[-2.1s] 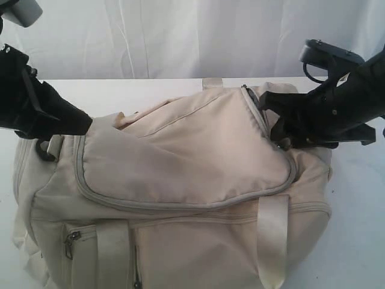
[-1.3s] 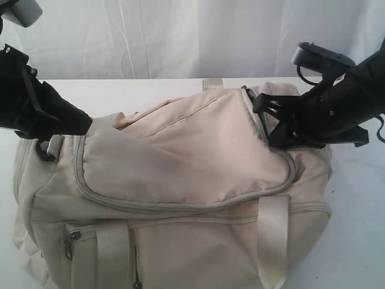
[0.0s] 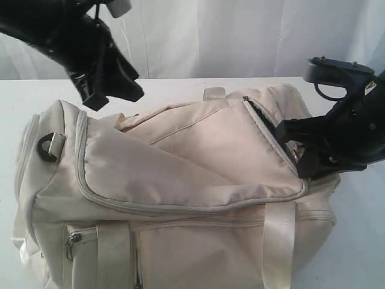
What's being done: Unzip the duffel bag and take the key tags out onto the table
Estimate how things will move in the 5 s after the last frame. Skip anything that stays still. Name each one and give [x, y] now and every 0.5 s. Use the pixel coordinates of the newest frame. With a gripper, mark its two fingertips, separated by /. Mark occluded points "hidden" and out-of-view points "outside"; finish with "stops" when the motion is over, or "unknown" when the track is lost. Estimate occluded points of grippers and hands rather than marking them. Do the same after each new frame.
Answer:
robot's left gripper: [135, 80]/[144, 99] [219, 91]/[222, 116] [269, 108]/[258, 142] [277, 119]/[270, 152] [288, 125]/[279, 158] [292, 116]/[277, 165] [288, 137]/[286, 144] [285, 137]/[281, 149] [288, 119]/[275, 155] [286, 135]/[269, 169] [291, 149]/[283, 169]
robot's right gripper: [299, 175]/[307, 175] [309, 184]/[317, 185] [320, 190]/[329, 191] [321, 194]/[329, 195] [320, 193]/[329, 194] [320, 193]/[329, 194] [320, 194]/[328, 195] [320, 193]/[328, 194] [320, 193]/[328, 194] [320, 193]/[328, 194] [320, 182]/[329, 183]

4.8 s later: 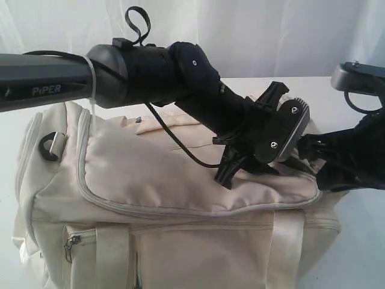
beige duffel bag: [177, 193] [177, 192] [175, 191] [174, 190] [173, 190] [172, 190] [171, 189] stops
robot's left gripper: [294, 139]/[280, 172] [290, 143]/[288, 148] [291, 125]/[290, 129] [290, 116]/[288, 121] [289, 112]/[288, 116] [288, 111]/[287, 115] [288, 109]/[287, 114] [289, 81]/[284, 109] [269, 42]/[273, 80] [257, 33]/[271, 70] [244, 50]/[273, 81]
robot's right gripper: [321, 184]/[329, 185] [320, 180]/[328, 181] [310, 180]/[318, 182] [288, 188]/[295, 191] [276, 194]/[283, 196] [265, 196]/[271, 199] [242, 191]/[249, 193] [231, 215]/[245, 217] [220, 243]/[268, 211] [294, 197]/[332, 167] [319, 113]/[352, 100]

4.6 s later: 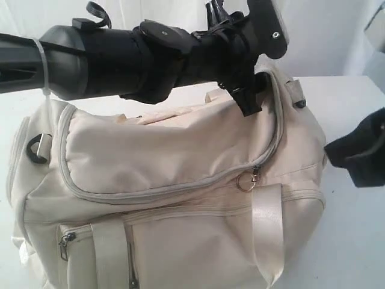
robot's left gripper: [253, 31]/[274, 71] [239, 55]/[264, 78] [219, 46]/[221, 48] [228, 115]/[231, 117] [288, 109]/[292, 111] [221, 201]/[223, 204] [244, 213]/[246, 215] [228, 187]/[249, 212] [241, 191]/[255, 225] [241, 180]/[252, 214] [255, 187]/[261, 208]
robot's right gripper: [323, 164]/[352, 147] [333, 114]/[368, 101] outside [353, 98]/[353, 98] [325, 92]/[325, 92] [286, 104]/[286, 104] [275, 112]/[317, 106] [251, 143]/[289, 138] [267, 143]/[270, 142] stops

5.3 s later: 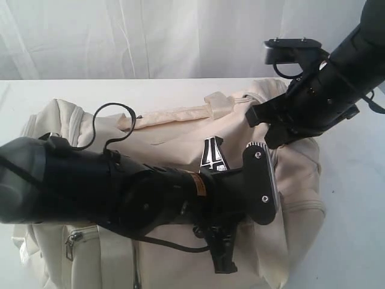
robot's left gripper: [255, 195]/[259, 207] [246, 204]/[247, 209] [232, 208]/[234, 213] [201, 196]/[203, 201] [136, 211]/[138, 216] [59, 176]/[61, 181] [10, 135]/[13, 139] [23, 169]/[25, 174] [22, 129]/[24, 134] [11, 134]/[14, 139] [11, 144]/[14, 149]
robot's right gripper: [266, 143]/[269, 143] [266, 145]/[269, 144] [265, 146]/[269, 146] [272, 146]/[275, 146] [275, 145]/[278, 145] [278, 145]/[281, 144] [274, 145]/[277, 144] [257, 138]/[275, 135] [187, 74]/[207, 61] [71, 180]/[86, 127] [74, 178]/[82, 156]

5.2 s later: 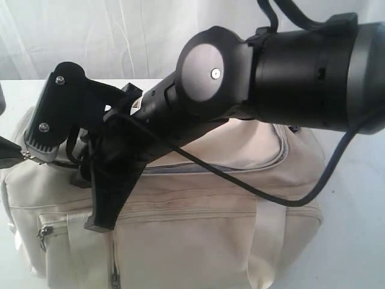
robot's left gripper: [12, 150]/[15, 155] [11, 156]/[13, 161] [20, 170]/[22, 175] [14, 146]/[16, 150] [25, 127]/[29, 131] [33, 94]/[36, 97] [42, 75]/[45, 78] [62, 75]/[69, 81] [3, 27]/[43, 52] [7, 132]/[11, 134] outside
robot's right gripper: [75, 188]/[84, 159] [76, 186]/[83, 165] [74, 190]/[81, 172] [77, 191]/[78, 188] [82, 192]/[83, 189] [85, 194]/[86, 191] [84, 200]/[85, 197] [86, 198]/[87, 195] [77, 229]/[94, 188] [139, 172]/[155, 122] [177, 184]/[181, 145]

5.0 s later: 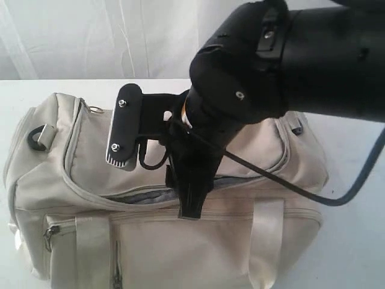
beige duffel bag: [167, 190] [167, 190] [167, 190] [167, 190] [167, 187] [167, 179] [166, 166] [166, 167] [166, 172] [166, 173] [166, 176]
robot's right gripper: [177, 184]/[181, 145] [183, 168]/[183, 168] [134, 193]/[140, 170] [136, 213]/[142, 186] [149, 176]/[149, 174] [152, 65]/[153, 63] [180, 17]/[181, 15] [194, 24]/outside [219, 19]/outside [174, 101]/[175, 99] [276, 48]/[276, 48]

